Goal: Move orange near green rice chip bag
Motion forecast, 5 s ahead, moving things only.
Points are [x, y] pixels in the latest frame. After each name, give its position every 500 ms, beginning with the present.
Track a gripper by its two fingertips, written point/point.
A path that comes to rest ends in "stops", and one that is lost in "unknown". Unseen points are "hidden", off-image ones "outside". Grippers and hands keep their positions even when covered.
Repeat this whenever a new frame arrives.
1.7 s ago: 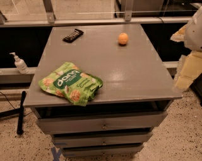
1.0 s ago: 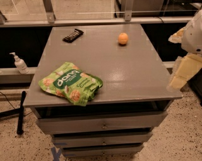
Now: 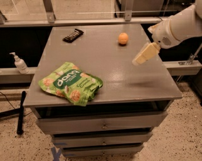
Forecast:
orange: [123, 39] [123, 39] [123, 39] [123, 39] [123, 39] [123, 39] [124, 38] [125, 38] [124, 37] [121, 38] [118, 38]
white robot gripper with yellow fingers: [134, 63]/[149, 29] [127, 54]/[145, 28] [124, 52]/[143, 28] [120, 52]/[140, 30] [116, 50]/[136, 31] [115, 46]/[132, 32] [117, 42]/[129, 33] [119, 39]/[126, 33] [119, 39]/[125, 33] [115, 40]/[122, 33] [112, 41]/[119, 34]

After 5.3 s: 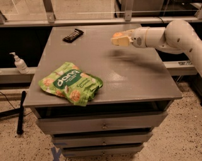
orange: [118, 38] [112, 44] [105, 54] [101, 62] [101, 62] [102, 63] [104, 64] [103, 66] [104, 69] stops
white robot gripper with yellow fingers: [112, 41]/[119, 34] [107, 46]/[113, 39] [100, 57]/[105, 49] [95, 65]/[100, 56] [96, 66]/[101, 57] [97, 67]/[102, 57] [98, 67]/[103, 58] [103, 73]/[108, 57] [107, 73]/[112, 54] [108, 73]/[112, 55] [115, 70]/[118, 51]

